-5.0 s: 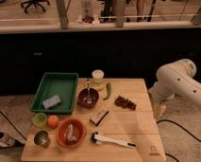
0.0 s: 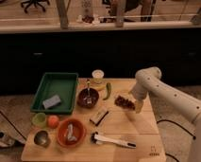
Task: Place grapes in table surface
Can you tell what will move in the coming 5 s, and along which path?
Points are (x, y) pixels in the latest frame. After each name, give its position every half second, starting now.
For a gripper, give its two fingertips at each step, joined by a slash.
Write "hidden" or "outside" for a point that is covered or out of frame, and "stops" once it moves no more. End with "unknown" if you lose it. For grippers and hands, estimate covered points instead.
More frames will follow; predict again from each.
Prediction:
bunch of dark red grapes: (125, 103) (125, 103) (126, 104) (126, 104) (127, 104) (127, 104) (128, 105) (128, 105) stops
robot's right gripper: (137, 112)/(130, 95) (137, 112)/(130, 96) (137, 112)/(130, 96) (137, 113)/(130, 96) (137, 113)/(130, 97) (137, 113)/(130, 97) (136, 112)/(130, 98) (134, 109)/(131, 101) (135, 104)/(134, 103) (137, 102)/(136, 100) (138, 104)/(137, 102)

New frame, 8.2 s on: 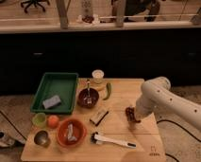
bunch of dark red grapes: (132, 115) (134, 118) (136, 122) (134, 121) (132, 121) (127, 121) (130, 129) (133, 136) stops
robot's right gripper: (138, 119)/(137, 117) (139, 119)/(138, 117) (142, 115)/(141, 113) (141, 113)/(139, 111) (135, 115)/(132, 113) (136, 122)/(123, 109) (140, 125)/(120, 107) (141, 126)/(122, 108) (144, 126)/(125, 109) stops

